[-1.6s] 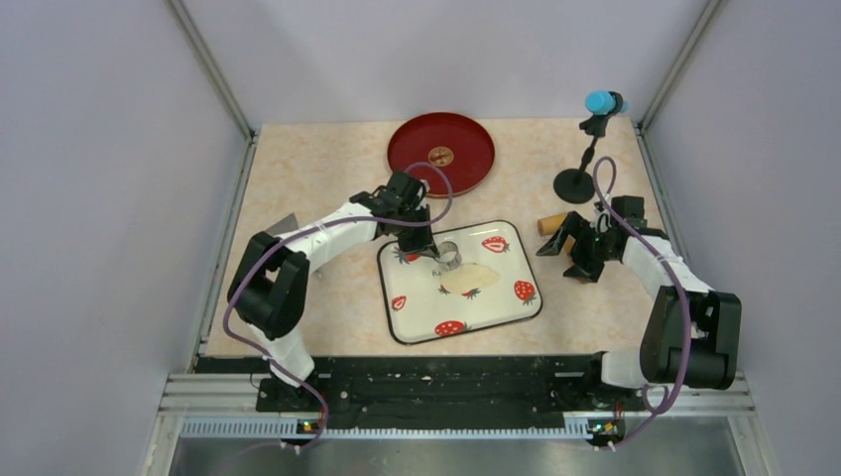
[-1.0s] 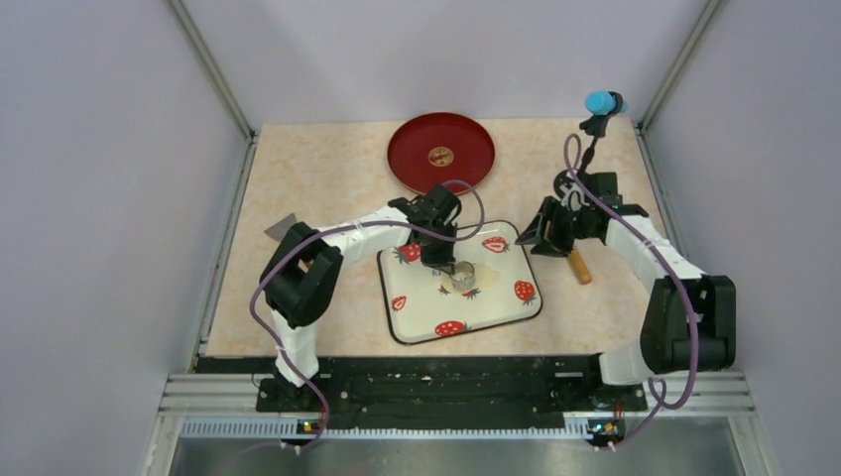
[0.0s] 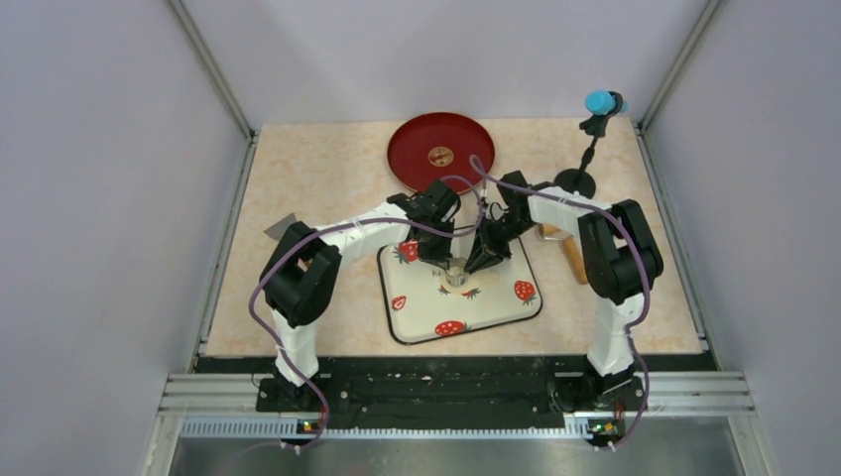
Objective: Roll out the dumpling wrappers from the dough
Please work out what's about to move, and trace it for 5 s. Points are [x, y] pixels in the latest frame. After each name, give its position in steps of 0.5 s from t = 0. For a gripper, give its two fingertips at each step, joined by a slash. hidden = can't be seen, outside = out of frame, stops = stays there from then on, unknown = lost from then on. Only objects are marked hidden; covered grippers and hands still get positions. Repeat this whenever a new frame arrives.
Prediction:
robot's left gripper: [448, 267]/[448, 267] [450, 269]/[450, 269] [452, 270]/[452, 270] [452, 273]/[452, 273] [453, 275]/[453, 275] [454, 276]/[454, 276] [454, 276]/[454, 276] [454, 278]/[454, 278] stops
robot's right gripper: [466, 271]/[468, 272] [470, 273]/[471, 273] [473, 273]/[473, 273] [473, 276]/[474, 276] [474, 278]/[474, 278] [474, 280]/[475, 280] [475, 282]/[475, 282] [474, 284]/[475, 284] [474, 284]/[475, 284] [474, 280]/[481, 281] [473, 282]/[495, 282]

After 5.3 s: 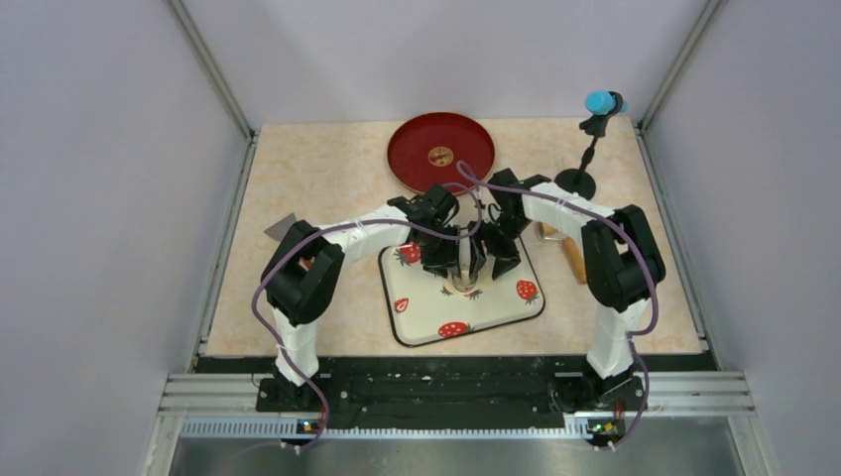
robot's left gripper: [448, 276]/[459, 275] [453, 274]/[459, 273] [454, 277]/[454, 277] [454, 277]/[454, 277] [455, 278]/[455, 278] [451, 278]/[456, 277] [447, 266]/[455, 264] [401, 268]/[408, 262] [376, 289]/[384, 284] [383, 294]/[387, 291] [387, 292]/[387, 292]
robot's right gripper: [472, 276]/[492, 277] [476, 277]/[485, 279] [475, 280]/[477, 281] [475, 284]/[476, 285] [475, 285]/[476, 285] [476, 277]/[482, 279] [472, 267]/[489, 272] [488, 253]/[508, 259] [495, 275]/[509, 279] [491, 277]/[499, 281] [486, 275]/[491, 276]

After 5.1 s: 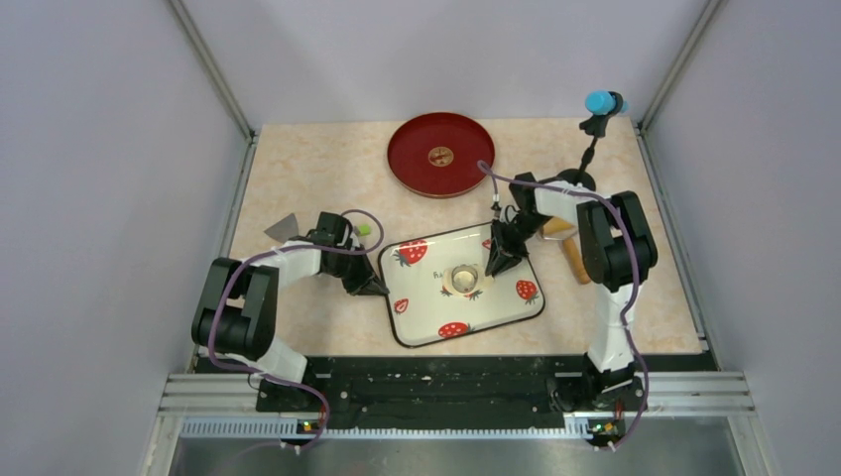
pale dough sheet: [470, 280] [470, 278] [470, 278] [470, 279] [470, 279] [470, 279] [470, 274] [471, 268] [467, 263] [458, 259] [452, 262]
robot's right gripper: [486, 275]/[490, 276] [489, 272]/[490, 272] [490, 270]/[503, 272] [488, 274]/[496, 276] [485, 276]/[490, 277] [487, 276]/[488, 276] [490, 266]/[491, 266] [491, 251]/[491, 251] [485, 238]/[485, 238] [466, 236]/[467, 236] [447, 243]/[447, 243]

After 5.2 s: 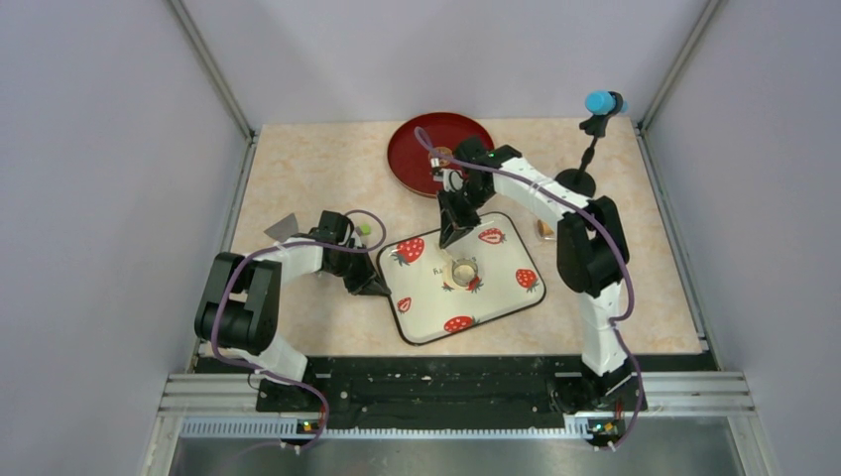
metal ring cutter: [464, 272] [464, 272] [464, 272] [465, 271] [470, 279] [479, 293] stops
strawberry-print tray: [461, 277] [461, 277] [461, 277] [461, 277] [467, 285] [476, 297] stops
pale dough sheet: [451, 266] [447, 271] [447, 272] [446, 265] [450, 243] [458, 212] [482, 226] [508, 251] [515, 255] [518, 256] [524, 261]
robot's right gripper: [441, 247]/[441, 247] [433, 254]/[434, 254] [436, 258]/[437, 258] [441, 247]/[442, 246] [447, 212]/[448, 212] [454, 195]/[455, 194] [502, 221]/[503, 221] [519, 243]/[520, 243] [519, 253]/[539, 252] [500, 248]/[530, 246] [504, 276]/[539, 274]

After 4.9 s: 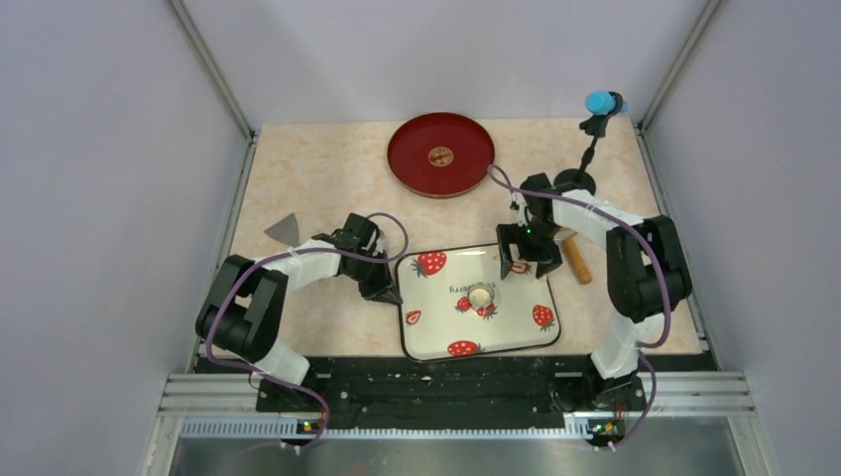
metal ring cutter: [481, 296] [481, 296] [481, 296] [481, 296] [480, 291] [467, 251] [451, 222] [454, 215] [476, 218] [505, 215] [513, 214]
robot's right gripper: [504, 276]/[537, 275] [509, 255]/[545, 252] [489, 271]/[515, 269] [487, 292]/[499, 291] [491, 294]/[492, 294] [481, 254]/[481, 254] [461, 222]/[462, 222] [458, 216]/[458, 216] [504, 218]/[505, 218] [516, 214]/[528, 215] [478, 172]/[498, 172]

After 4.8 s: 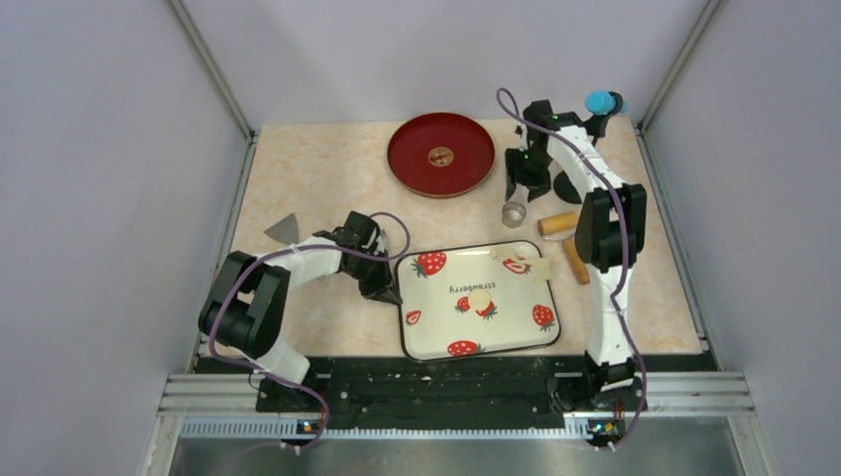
round red plate: [440, 154] [440, 154] [441, 155] [444, 161] [457, 185] stops
robot's left gripper: [399, 302]/[399, 302] [399, 302]/[399, 302] [400, 302]/[400, 302] [400, 302]/[400, 302] [402, 299]/[402, 299] [406, 280]/[406, 280] [385, 256]/[401, 247] [315, 258]/[334, 240] [300, 272]/[322, 259] [311, 277]/[321, 272] [312, 263]/[318, 260]
robot's right gripper: [507, 199]/[526, 200] [452, 171]/[467, 173] [451, 180]/[452, 180] [456, 200]/[457, 200] [471, 231]/[472, 231] [475, 231]/[476, 231] [467, 210]/[490, 213] [474, 229]/[504, 230] [480, 239]/[511, 240] [481, 240]/[512, 240] [478, 228]/[508, 229]

